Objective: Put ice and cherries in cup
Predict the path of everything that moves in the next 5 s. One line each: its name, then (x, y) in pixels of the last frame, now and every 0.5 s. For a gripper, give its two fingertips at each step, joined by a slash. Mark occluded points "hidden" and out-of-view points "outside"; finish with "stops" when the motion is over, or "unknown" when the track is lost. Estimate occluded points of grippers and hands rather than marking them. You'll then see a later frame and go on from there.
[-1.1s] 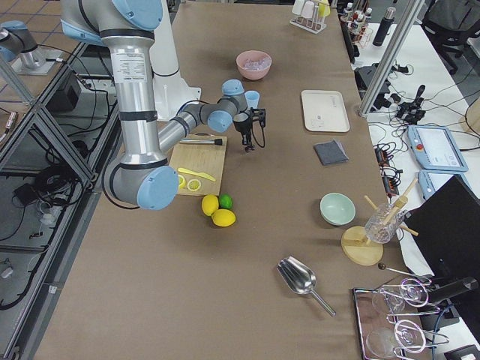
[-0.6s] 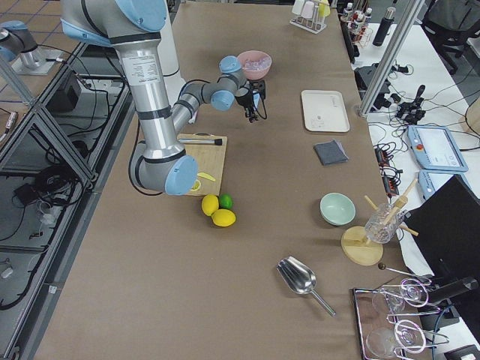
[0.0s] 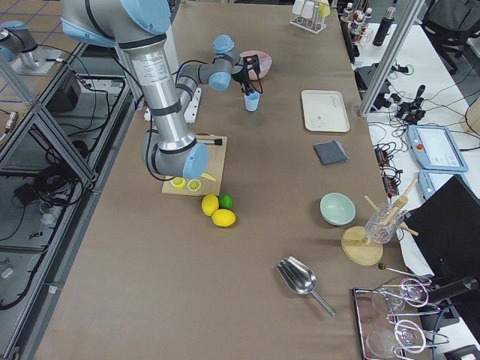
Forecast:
robot's right gripper: (250, 92)/(250, 92) (251, 85)/(251, 85) (252, 87)/(252, 87) (250, 86)/(251, 91) (247, 80)/(249, 94) (248, 86)/(250, 100) (260, 98)/(264, 114) (273, 123)/(281, 138) (258, 176)/(269, 194) (238, 213)/(243, 237) (232, 230)/(232, 256)

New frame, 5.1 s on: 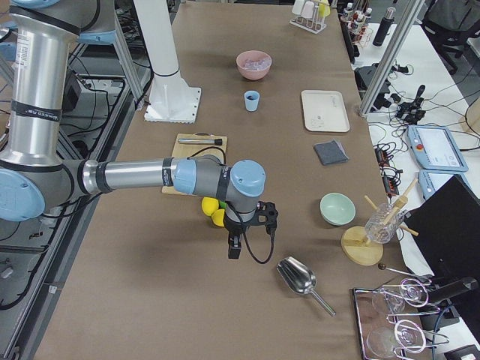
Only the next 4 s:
robot's right gripper: (231, 231)/(231, 257) (225, 236)/(224, 263) (223, 237)/(221, 263) (223, 234)/(221, 260) stops

